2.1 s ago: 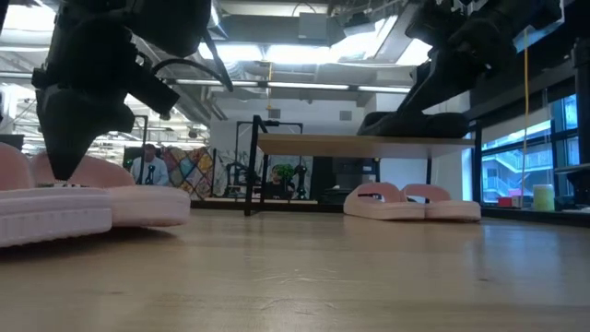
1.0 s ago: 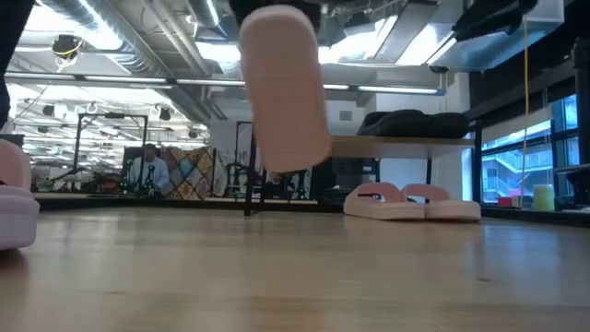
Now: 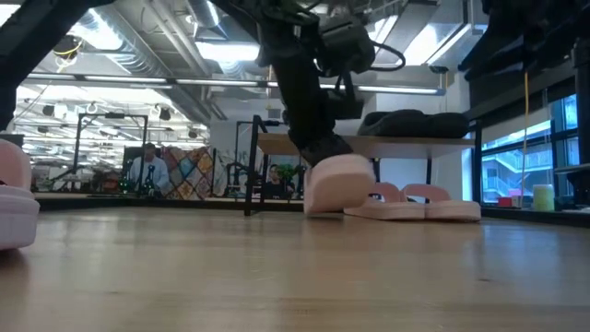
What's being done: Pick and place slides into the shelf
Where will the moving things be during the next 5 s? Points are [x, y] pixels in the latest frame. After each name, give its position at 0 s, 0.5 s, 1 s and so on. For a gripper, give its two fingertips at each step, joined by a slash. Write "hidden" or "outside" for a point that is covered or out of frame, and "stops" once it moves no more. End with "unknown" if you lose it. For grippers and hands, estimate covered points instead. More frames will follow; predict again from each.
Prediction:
pink slide sandal: [338, 184] [347, 188] [348, 195] [350, 197] [352, 200] stops
robot's left gripper: [324, 174]/[324, 174] [333, 178]/[333, 178] [332, 181]/[333, 182] [335, 181]/[341, 186] [336, 178]/[347, 184] [350, 100]/[360, 91] outside [238, 35]/[236, 17] [196, 73]/[194, 58] [195, 83]/[195, 70] [194, 92]/[194, 80]
robot's right gripper: [461, 68]/[465, 79] [461, 68]/[465, 79] [461, 69]/[465, 79] [461, 68]/[465, 79] [461, 69]/[464, 79] [460, 65]/[462, 77] [431, 55]/[428, 68] [391, 91]/[390, 101] [357, 97]/[357, 111] [379, 175]/[371, 175] [384, 208]/[376, 203]

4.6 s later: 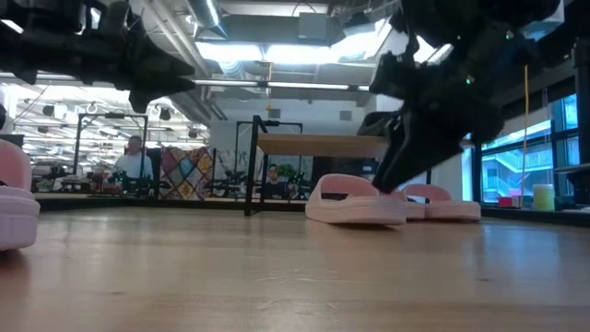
pink slide sandal: [353, 202] [353, 202] [353, 202] [353, 202] [353, 202] [353, 204] [356, 204] [347, 202] [338, 200] [329, 198] [329, 201]
robot's left gripper: [195, 84]/[195, 72] [194, 92]/[194, 80] [194, 92]/[194, 80] [194, 92]/[194, 80] [194, 92]/[194, 80] [194, 93]/[194, 81] [194, 93]/[194, 81] [192, 100]/[194, 89] [188, 114]/[190, 104] [185, 121]/[187, 112] [185, 121]/[187, 112]
robot's right gripper: [381, 188]/[373, 185] [383, 208]/[376, 203] [381, 207]/[375, 201] [382, 207]/[375, 202] [383, 208]/[376, 203] [379, 222]/[374, 216] [375, 218]/[374, 218] [344, 181]/[344, 181] [339, 181]/[339, 180] [331, 195]/[331, 194] [338, 211]/[338, 209]

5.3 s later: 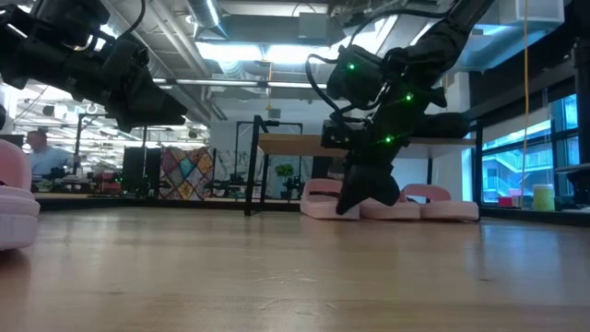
robot's left gripper: [185, 121]/[187, 112] [185, 121]/[187, 112] [185, 121]/[188, 110] [197, 73]/[196, 58] [225, 32]/[226, 21] [278, 13]/outside [296, 34]/[304, 14] [274, 7]/outside [149, 60]/[158, 39] outside outside
robot's right gripper: [338, 212]/[338, 209] [335, 213]/[336, 205] [312, 163]/[313, 159] [339, 78]/[336, 86] [392, 86]/[386, 94] [412, 128]/[404, 132] [417, 137]/[407, 140] [417, 137]/[407, 140] [410, 133]/[401, 135] [400, 154]/[391, 153] [390, 145]/[382, 145]

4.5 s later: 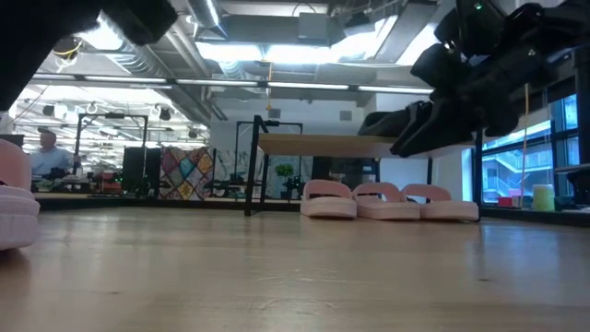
pink slide sandal: [14, 200] [11, 199] [9, 198] [10, 196] [26, 175] [152, 112] [243, 127] [261, 146] [273, 166] [285, 185] [292, 199]
robot's left gripper: outside outside outside outside outside [183, 126]/[183, 126] [271, 140]/[271, 141] [273, 157]/[273, 157] [269, 178]/[269, 178] [290, 177]/[293, 180] [288, 177]/[293, 181]
robot's right gripper: [400, 154]/[391, 153] [390, 145]/[382, 145] [390, 145]/[382, 145] [390, 146]/[382, 145] [390, 146]/[382, 145] [390, 136]/[384, 140] [400, 91]/[399, 97] stops

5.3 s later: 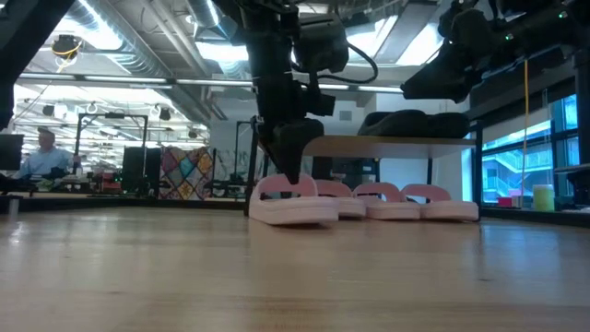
robot's left gripper: [287, 178]/[294, 184] [288, 155]/[298, 159] [317, 118]/[329, 110] [312, 158]/[326, 160] [317, 176]/[330, 183] [306, 201]/[313, 210] [308, 206]/[309, 207] [296, 209]/[296, 209] [292, 207]/[292, 208] stops
robot's right gripper: [402, 89]/[403, 96] [404, 92]/[404, 99] [408, 96]/[406, 103] [413, 103]/[412, 111] [414, 105]/[413, 113] [417, 113]/[415, 120] [417, 117]/[415, 124] [417, 118]/[415, 125] [416, 118]/[416, 126] stops

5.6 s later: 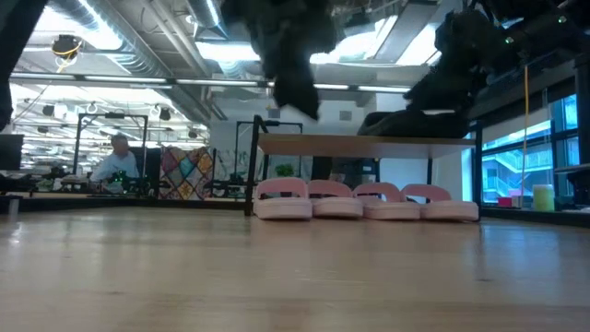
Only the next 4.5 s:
robot's left gripper: [316, 124]/[316, 112] [304, 74]/[306, 64] [288, 108]/[286, 97] [291, 157]/[292, 149] [299, 182]/[303, 178] [292, 199]/[295, 198] [289, 201]/[292, 200] [285, 199]/[291, 200] [285, 198]/[290, 199] [297, 104]/[298, 89]
robot's right gripper: [406, 101]/[407, 111] [400, 84]/[401, 97] stops

